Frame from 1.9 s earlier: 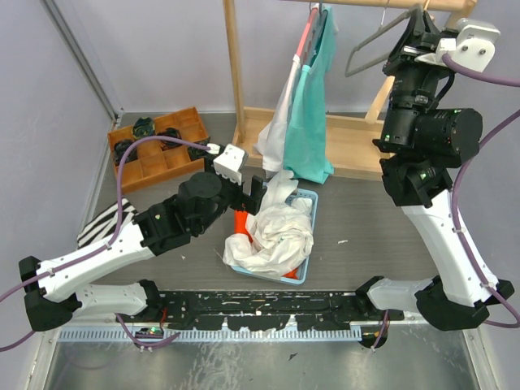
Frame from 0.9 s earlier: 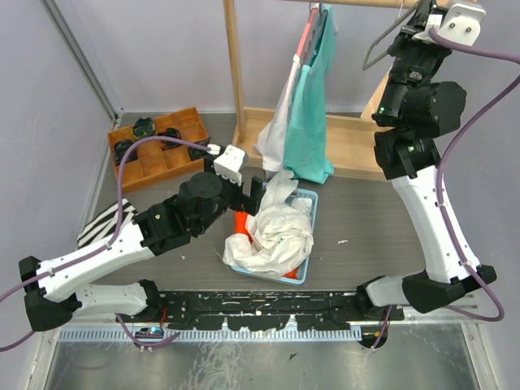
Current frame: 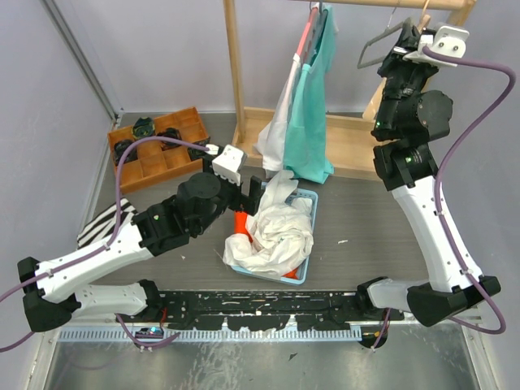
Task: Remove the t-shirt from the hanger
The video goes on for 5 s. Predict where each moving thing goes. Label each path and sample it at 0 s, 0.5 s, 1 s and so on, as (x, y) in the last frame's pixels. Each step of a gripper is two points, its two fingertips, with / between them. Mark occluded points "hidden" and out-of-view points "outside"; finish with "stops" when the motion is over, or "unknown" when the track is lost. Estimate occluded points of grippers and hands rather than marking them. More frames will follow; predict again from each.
grey hanger: (390, 45) (389, 47) (376, 47) (380, 50) (384, 48) (388, 45) (386, 43) (385, 44) (384, 47) stops
robot's left gripper: (234, 173)/(264, 187) (234, 173)/(264, 187) (231, 172)/(261, 185) (227, 170)/(257, 184) (227, 172)/(257, 186) (222, 174)/(251, 190) stops
robot's right gripper: (409, 26)/(412, 26) (404, 36)/(409, 37) (396, 52)/(406, 54) (378, 64)/(399, 66) (335, 69)/(353, 68) (313, 61)/(332, 63) (304, 60)/(322, 62) (302, 61)/(320, 64) (311, 63)/(329, 67) (317, 64)/(331, 67) (322, 60)/(329, 61)

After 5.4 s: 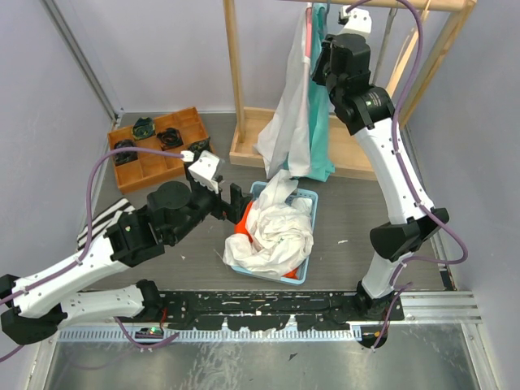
teal t-shirt: (318, 104) (322, 105) (328, 104) (336, 108) (345, 112) (346, 104) (338, 99) (299, 117) (279, 141) (278, 154) (272, 160)
blue plastic hanger: (327, 38) (335, 41) (344, 45) (356, 53) (372, 60) (387, 46) (388, 32) (323, 53) (288, 85) (283, 102) (269, 112)
robot's left gripper: (223, 178)/(252, 193) (226, 179)/(255, 194) (227, 179)/(256, 194) (225, 177)/(254, 192) (218, 178)/(247, 192) (210, 178)/(239, 192) (205, 177)/(235, 191) (194, 172)/(224, 185) (196, 142)/(231, 157) (204, 105)/(244, 121) (199, 84)/(238, 95)
robot's right gripper: (320, 62)/(325, 63) (327, 63)/(331, 63) (342, 60)/(347, 60) (348, 76)/(353, 76) (364, 97)/(368, 97) (387, 72)/(391, 71) (376, 69)/(380, 67) (330, 87)/(333, 84) (300, 122)/(302, 120) (299, 136)/(302, 133) (281, 145)/(283, 142)

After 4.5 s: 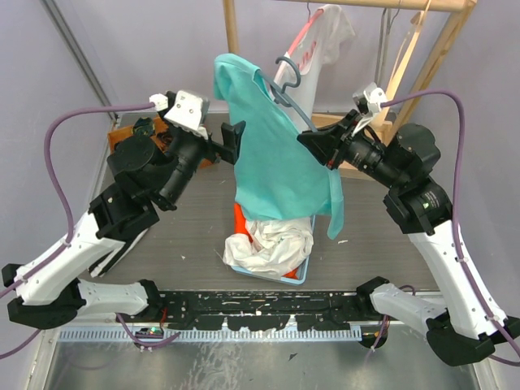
teal t-shirt: (278, 154) (272, 160) (267, 164) (265, 165) (263, 165) (263, 166) (262, 166) (261, 167) (259, 168) (258, 171) (253, 173)
blue plastic hanger: (283, 102) (269, 112) (259, 119) (256, 121) (254, 119) (248, 122) (248, 122) (246, 124) (244, 126) (240, 129) (229, 133)
robot's left gripper: (204, 105)/(244, 120) (199, 84)/(238, 95) (199, 94)/(233, 103) (204, 94)/(231, 101) (232, 102)/(232, 102) (208, 98)/(236, 112) (233, 97)/(258, 116) (240, 96)/(260, 112) (250, 102)/(250, 102) (244, 103)/(244, 103) (227, 103)/(227, 103)
robot's right gripper: (299, 136)/(302, 133) (280, 145)/(283, 142) (278, 144)/(280, 142) (274, 147)/(276, 144) (274, 146)/(276, 143) (269, 147)/(271, 144) (268, 146)/(271, 144) (266, 149)/(268, 146) (265, 149)/(267, 147) (267, 142)/(284, 128) (265, 117)/(285, 105)

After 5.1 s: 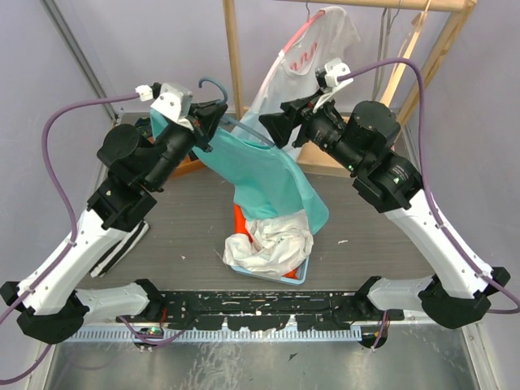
teal t-shirt: (251, 173) (249, 175) (249, 176) (249, 176) (249, 176) (250, 176) (250, 174) (251, 171) (252, 165) (251, 163) (249, 162)
blue plastic hanger: (225, 134) (223, 139) (223, 140) (225, 142) (226, 142) (226, 142) (227, 139) (228, 134) (229, 124) (229, 120) (227, 115)
robot's left gripper: (224, 103)/(224, 103) (222, 109)/(222, 109) (223, 111)/(223, 111) (225, 114)/(225, 114) (227, 114)/(227, 114) (227, 114)/(227, 114) (228, 113)/(228, 113) (229, 108)/(229, 108) (232, 95)/(232, 95) (230, 93)/(230, 93) (225, 88)/(225, 88)
robot's right gripper: (261, 116)/(281, 105) (272, 121)/(293, 109) (269, 120)/(290, 109) (275, 107)/(298, 96) (266, 99)/(290, 87) (265, 96)/(289, 82) (273, 108)/(296, 94) (286, 138)/(307, 125) (293, 163)/(310, 150) (300, 172)/(311, 166) (312, 175)/(312, 175)

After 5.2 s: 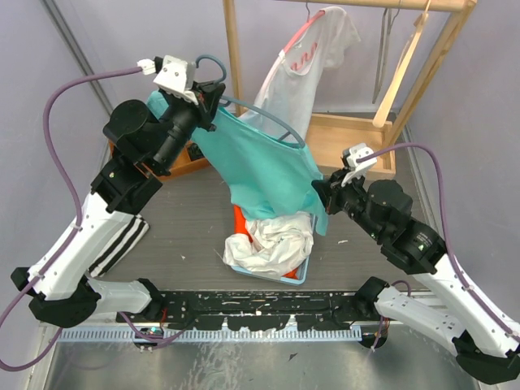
teal t-shirt: (248, 162) (245, 168) (240, 170) (237, 175) (240, 183) (237, 190) (236, 195) stops
blue plastic hanger: (227, 113) (229, 119) (232, 131) (239, 147) (251, 155) (257, 157) (261, 159) (264, 159) (268, 155) (292, 123) (330, 100)
robot's left gripper: (220, 83)/(220, 83) (220, 82)/(220, 82) (226, 105)/(226, 105) (240, 120)/(240, 120) (257, 128)/(257, 128) (261, 128)/(261, 128) (268, 131)/(268, 131) (272, 131)/(272, 131) (259, 123)/(275, 135) (206, 127)/(227, 139) (206, 135)/(226, 146)
robot's right gripper: (314, 181)/(315, 181) (316, 192)/(316, 192) (316, 191)/(330, 187) (330, 167)/(345, 162) (297, 154)/(310, 146) (280, 157)/(293, 149) (278, 160)/(284, 155) (278, 159)/(281, 157) (282, 156)/(285, 154) (295, 135)/(298, 133) (360, 100)/(364, 100)

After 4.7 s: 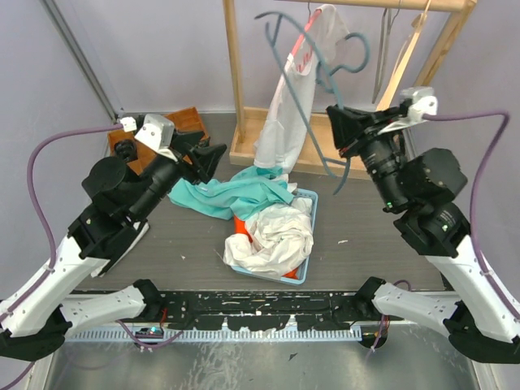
blue plastic hanger: (311, 97) (347, 103) (347, 102) (342, 78) (345, 63) (351, 44) (353, 35) (354, 40) (358, 45) stops
robot's left gripper: (205, 133)/(226, 144) (208, 140)/(228, 151) (212, 143)/(232, 154) (212, 144)/(232, 154) (216, 146)/(236, 156) (215, 145)/(235, 156) (212, 144)/(232, 155) (206, 145)/(234, 156) (203, 162)/(232, 167) (204, 190)/(229, 188) (209, 188)/(230, 182)
robot's right gripper: (331, 106)/(335, 105) (366, 108)/(370, 109) (351, 106)/(356, 107) (341, 84)/(346, 85) (345, 68)/(349, 69) (353, 49)/(358, 50) (353, 45)/(357, 46) (347, 55)/(357, 56) (360, 65)/(382, 70) (368, 81)/(392, 86) (362, 95)/(383, 100)

